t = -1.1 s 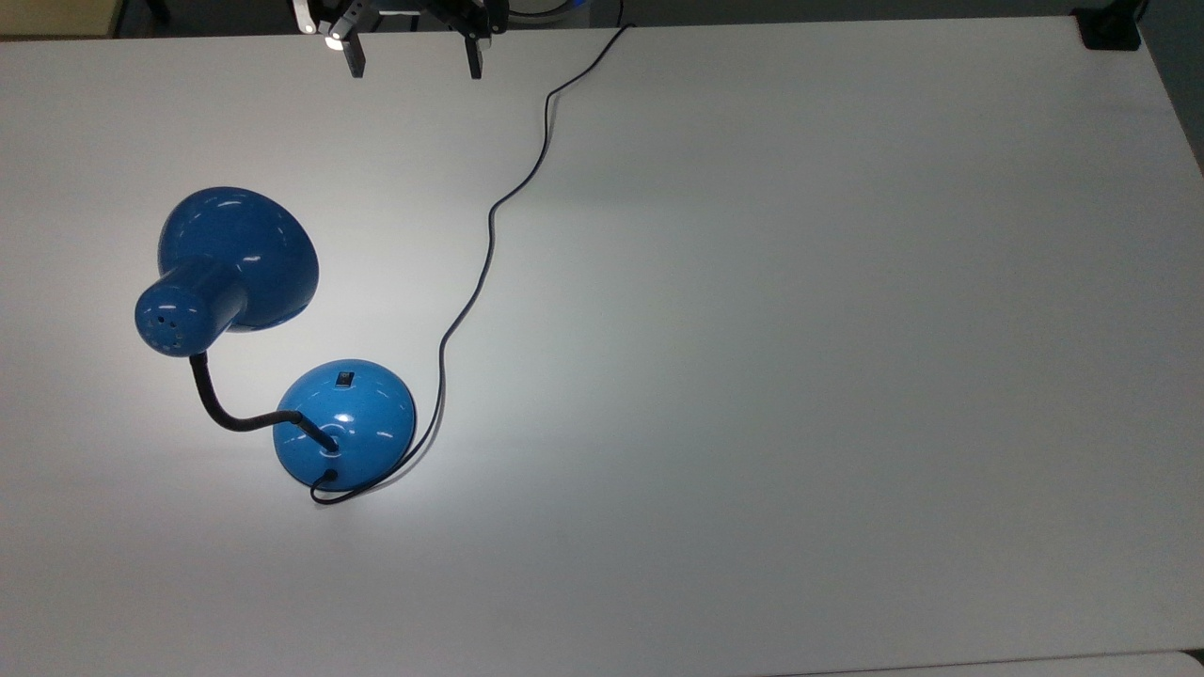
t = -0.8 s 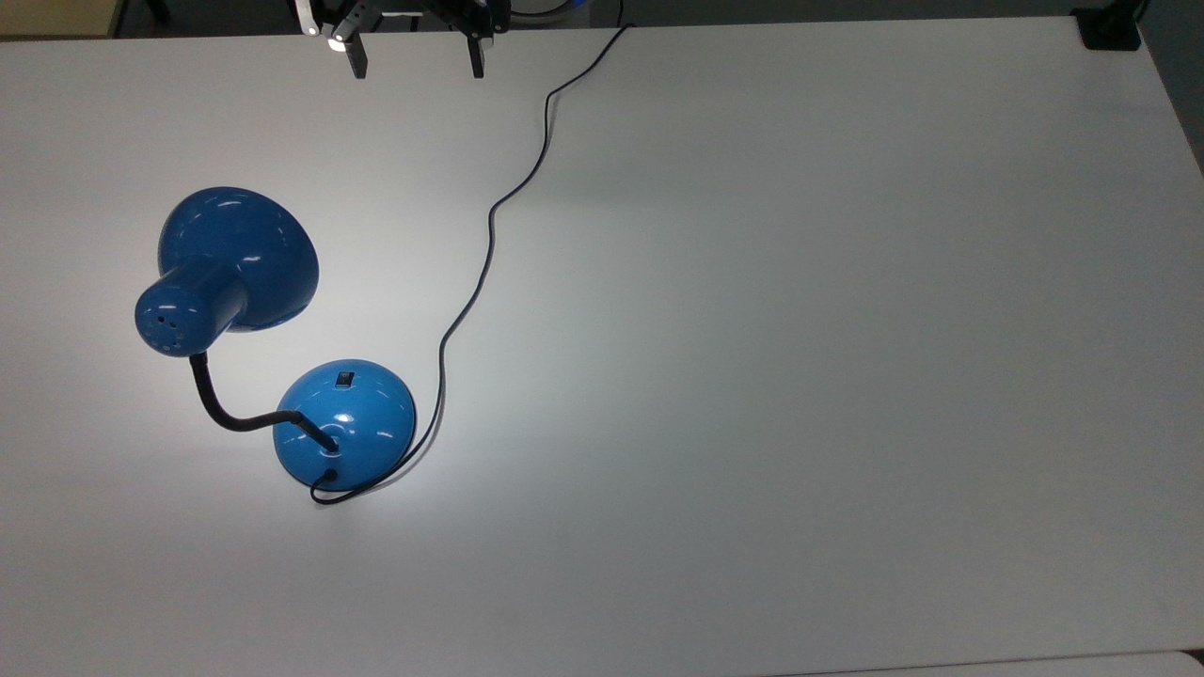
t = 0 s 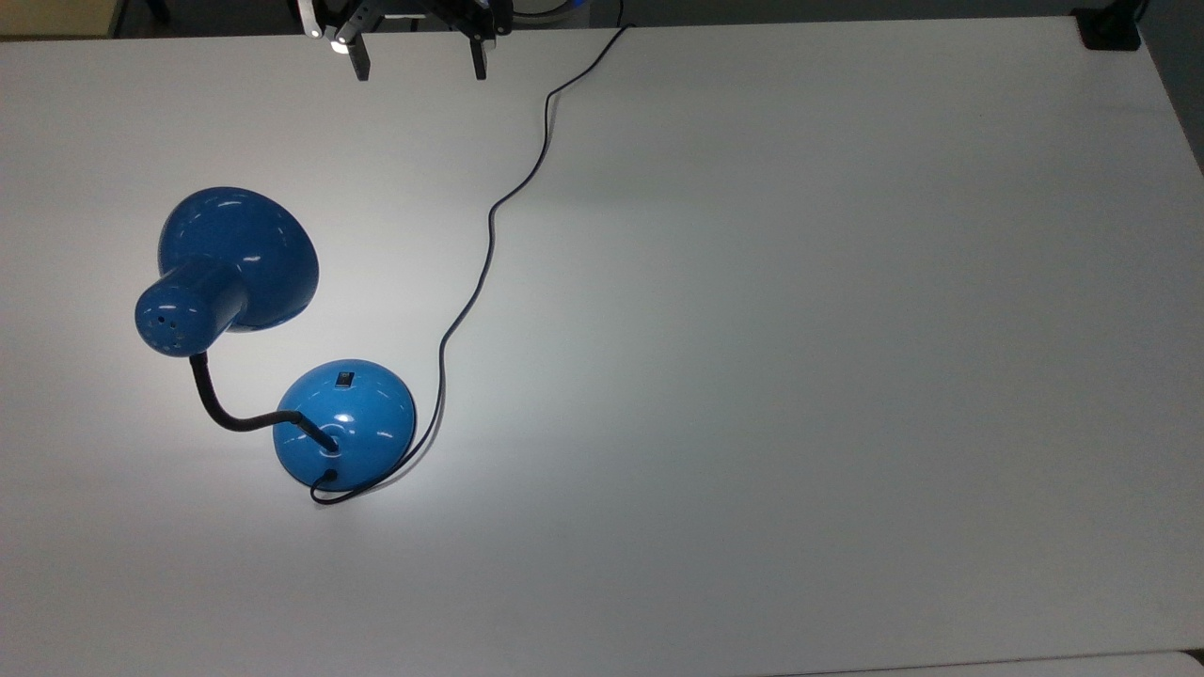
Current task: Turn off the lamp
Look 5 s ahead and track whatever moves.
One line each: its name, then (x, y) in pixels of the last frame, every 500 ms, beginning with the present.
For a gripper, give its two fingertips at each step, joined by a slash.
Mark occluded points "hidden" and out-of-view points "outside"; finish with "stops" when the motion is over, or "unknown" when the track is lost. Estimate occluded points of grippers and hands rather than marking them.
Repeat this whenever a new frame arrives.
black robot gripper: (363, 79)/(482, 79) (363, 79)/(482, 79) (363, 79)/(482, 79) (358, 91)/(471, 75) (369, 166)/(432, 155) (367, 259)/(390, 257) (346, 327)/(356, 326) (344, 360)/(353, 360) (327, 375)/(338, 375) (325, 383)/(336, 383) (320, 381)/(329, 381)

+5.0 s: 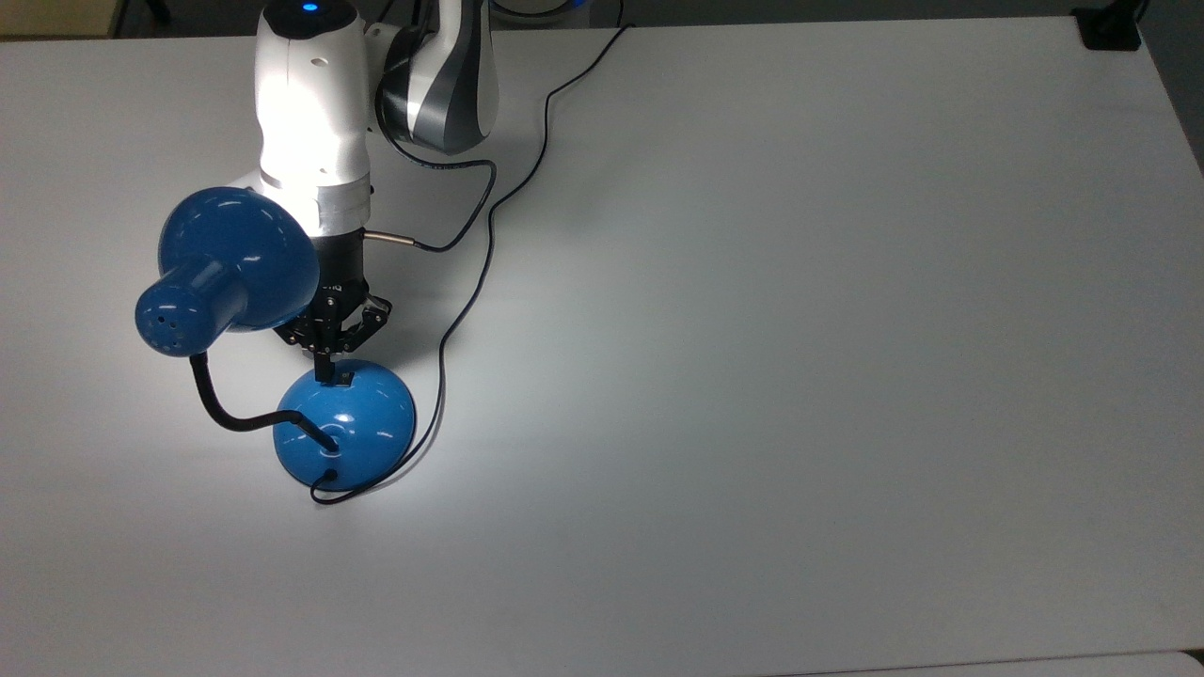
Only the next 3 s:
black robot gripper: (320, 382)/(329, 382) (323, 378)/(334, 378) (331, 378)/(342, 378) (338, 378)/(349, 378) (344, 378)/(354, 378) (361, 345)/(370, 345) (364, 222)/(403, 224)

